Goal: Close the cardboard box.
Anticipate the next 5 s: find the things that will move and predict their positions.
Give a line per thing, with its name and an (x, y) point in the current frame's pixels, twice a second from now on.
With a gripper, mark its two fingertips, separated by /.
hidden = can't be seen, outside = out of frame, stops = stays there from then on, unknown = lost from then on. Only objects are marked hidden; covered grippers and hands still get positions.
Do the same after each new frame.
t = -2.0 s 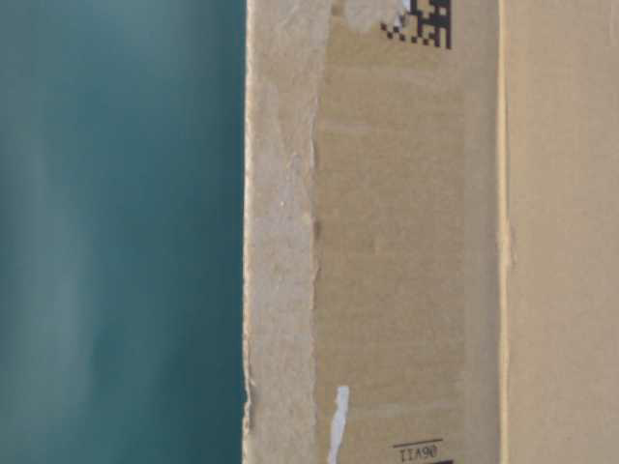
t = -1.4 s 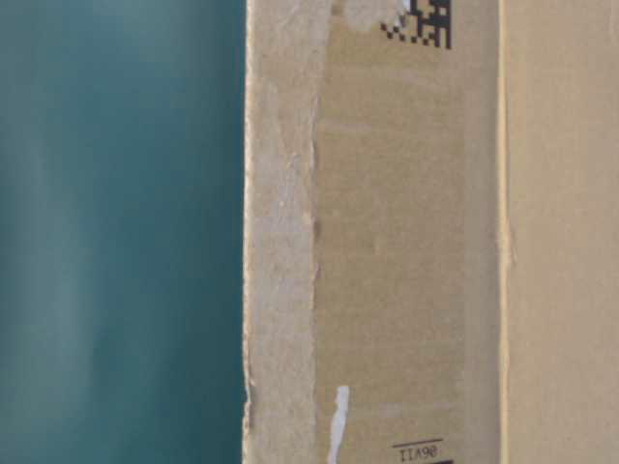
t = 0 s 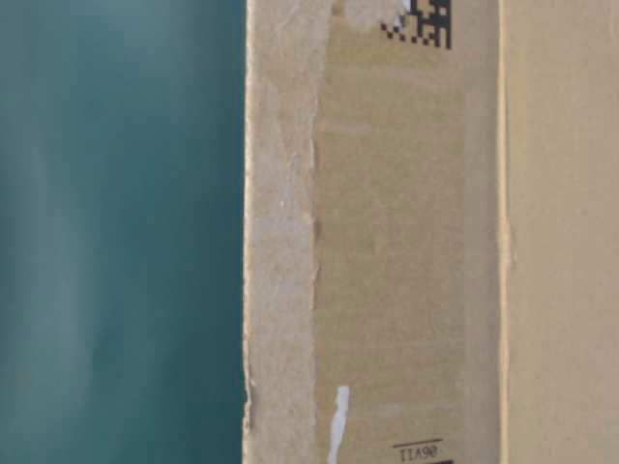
left gripper: outside outside outside outside (332, 262)/(321, 258) (345, 217)/(334, 213) (378, 210)/(367, 206) (385, 205)/(373, 201) (386, 199)/(375, 195) stops
right gripper: outside outside outside outside (144, 33)/(148, 28) (144, 33)/(148, 28) (142, 33)/(146, 28) (164, 57)/(170, 52) (189, 85)/(198, 81) outside outside

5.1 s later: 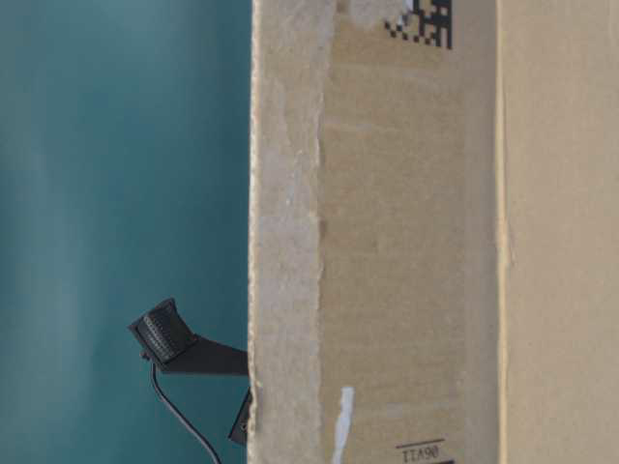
cardboard box: (434, 232) (434, 232) (475, 234) (495, 239) (486, 240) (478, 241) (478, 241) (475, 241) (463, 242) (461, 242) (497, 236)
left gripper: (387, 197)/(375, 192) (387, 197)/(375, 192) (387, 197)/(375, 192) (387, 198)/(376, 193) (361, 209)/(351, 205) (271, 230)/(260, 223) (294, 264)/(288, 258) (321, 276)/(317, 269) (309, 273)/(305, 265) (320, 282)/(316, 273) (391, 305)/(386, 295)
right gripper: outside (238, 28)/(251, 23) (358, 63)/(368, 58) (431, 75)/(444, 68) (431, 76)/(445, 69) (430, 77)/(444, 69) (427, 79)/(441, 72) (426, 80)/(439, 72) (421, 84)/(434, 76) (414, 89)/(427, 82) (410, 92)/(423, 85)

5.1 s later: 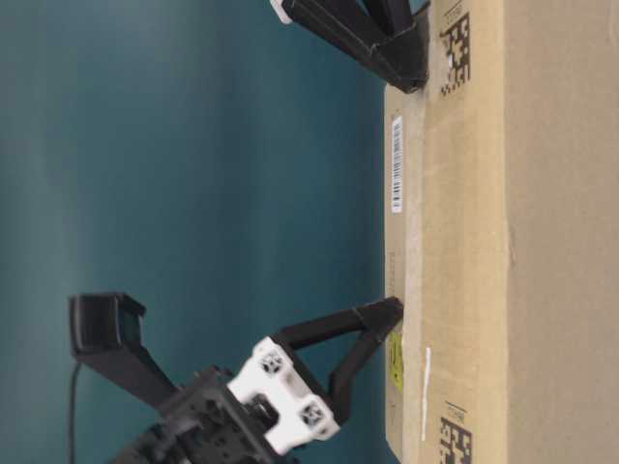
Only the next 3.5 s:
left gripper: (402, 308)/(397, 299) (404, 315)/(396, 305) (404, 336)/(392, 326) (401, 376)/(385, 365) (405, 418)/(386, 408) (427, 414)/(407, 405) stops
right gripper: (409, 93)/(423, 86) (395, 102)/(408, 95) (402, 104)/(414, 97) (410, 107)/(423, 101) stops

